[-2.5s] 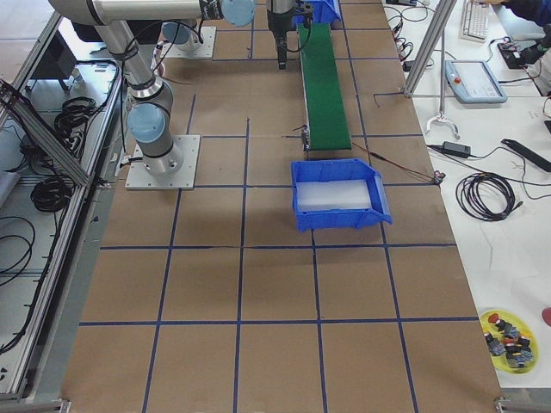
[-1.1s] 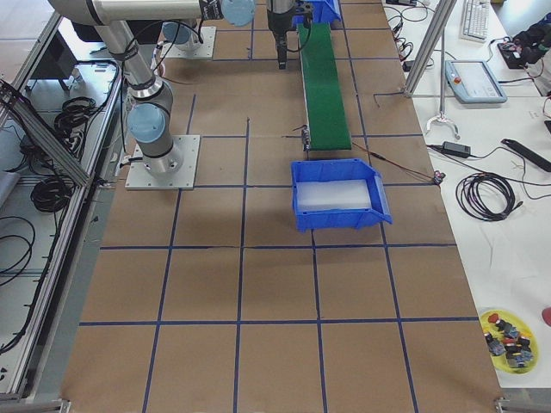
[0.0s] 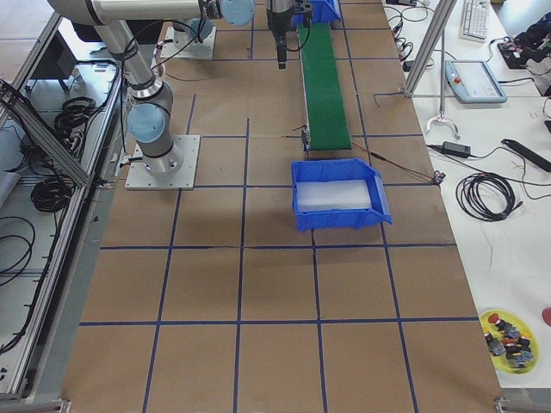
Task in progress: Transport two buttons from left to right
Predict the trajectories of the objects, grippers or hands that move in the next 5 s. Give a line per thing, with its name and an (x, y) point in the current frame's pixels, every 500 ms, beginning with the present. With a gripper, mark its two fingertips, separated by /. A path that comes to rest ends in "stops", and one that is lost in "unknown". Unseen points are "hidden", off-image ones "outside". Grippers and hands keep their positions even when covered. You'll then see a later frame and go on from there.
robot's left gripper: outside outside outside (289, 0)/(289, 8) (288, 4)/(289, 12) (289, 7)/(290, 15) (290, 9)/(291, 16) (291, 10)/(292, 14) outside outside outside

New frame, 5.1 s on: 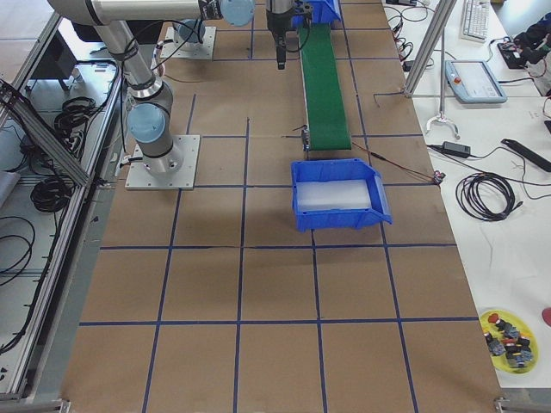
yellow-capped push button: hidden hidden (317, 25) (317, 31) (317, 36) (317, 39) (317, 42) (318, 45) (319, 48) (319, 52) (319, 55)
robot's left gripper: outside (312, 13)/(313, 18) (314, 31)/(315, 35) (315, 35)/(316, 40) (313, 37)/(314, 42) (316, 26)/(319, 36) (318, 2)/(321, 12) outside outside outside outside

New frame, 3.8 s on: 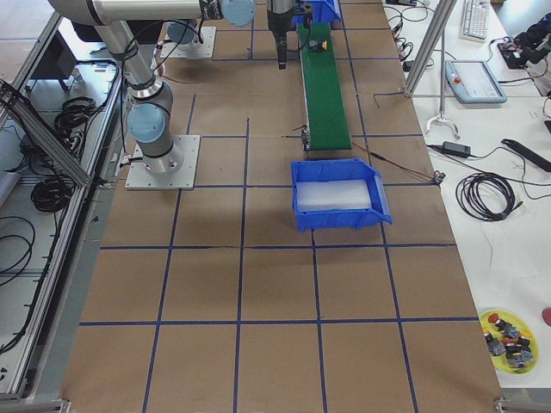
yellow-capped push button: (319, 46) (319, 50) (319, 54) (319, 57) (320, 60) (320, 63) (321, 66) (321, 69) (322, 72) (323, 76) (323, 79)
robot's left gripper: outside outside outside outside outside/(317, 5) (314, 6)/(314, 15) (313, 9)/(313, 17) (314, 10)/(314, 14) outside/(317, 2) outside outside

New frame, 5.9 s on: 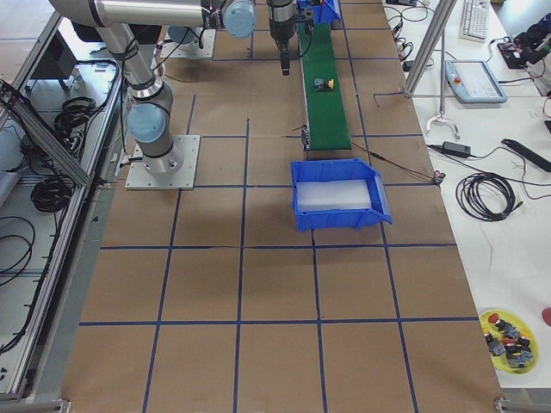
yellow-capped push button: (324, 84) (324, 89) (325, 92) (325, 95) (326, 98) (326, 101) (327, 104) (327, 107) (328, 109) (329, 112) (333, 126)
robot's left gripper: (316, 5)/(317, 10) (316, 18)/(318, 23) (315, 27)/(316, 32) (314, 30)/(316, 35) (317, 15)/(320, 26) outside/(308, 6) outside outside stops
robot's right gripper: (285, 59)/(286, 75) (286, 61)/(287, 77) (286, 63)/(287, 80) (289, 68)/(290, 84) (312, 74)/(313, 91) (324, 83)/(326, 100) (331, 95)/(333, 112) (329, 100)/(331, 116) (327, 106)/(328, 121) (328, 112)/(329, 119) (336, 111)/(337, 117)

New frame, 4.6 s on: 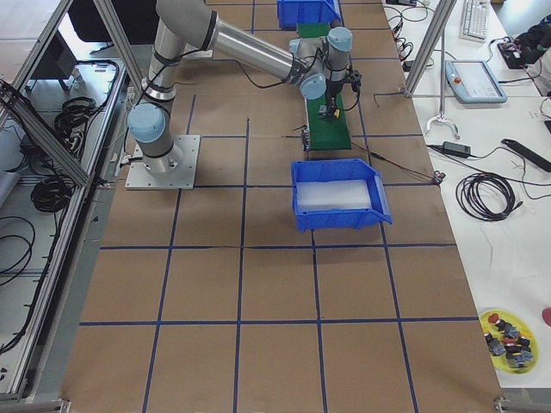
yellow-capped push button: (329, 113) (335, 132) (342, 151) (339, 173) (328, 192) (323, 196) stops
red-capped push button: hidden hidden hidden (316, 56) (316, 60) (317, 63) (318, 66) (318, 69) (319, 72) (319, 76) (320, 79)
robot's right gripper: (329, 113)/(330, 119) (339, 112)/(341, 118) (345, 143)/(349, 152) (335, 178)/(340, 188) (325, 189)/(329, 198) (319, 193)/(323, 202) (317, 190)/(323, 205) (325, 178)/(335, 200) (334, 143)/(343, 166) (329, 96)/(333, 117) (311, 69)/(315, 86)

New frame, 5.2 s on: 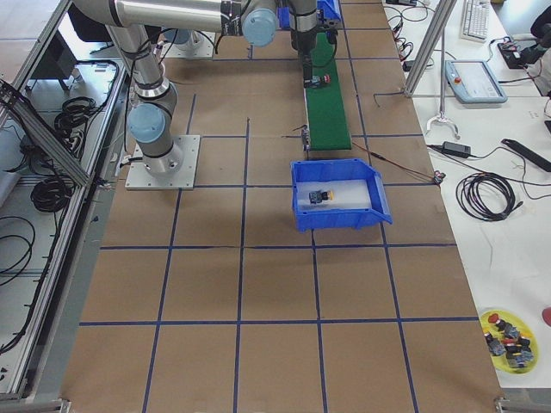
red-capped push button: (320, 81) (320, 83) (321, 87) (321, 91) (322, 95) (323, 99) (323, 103) (324, 107) (324, 110) (325, 114) (325, 116)
robot's right gripper: (305, 71)/(308, 87) (301, 77)/(303, 93) (301, 80)/(304, 95) (301, 83)/(304, 98) (301, 86)/(304, 102) (308, 93)/(309, 109) (314, 92)/(314, 108) (318, 92)/(318, 109) (318, 102)/(319, 118) (318, 113)/(319, 125) (326, 120)/(327, 127)

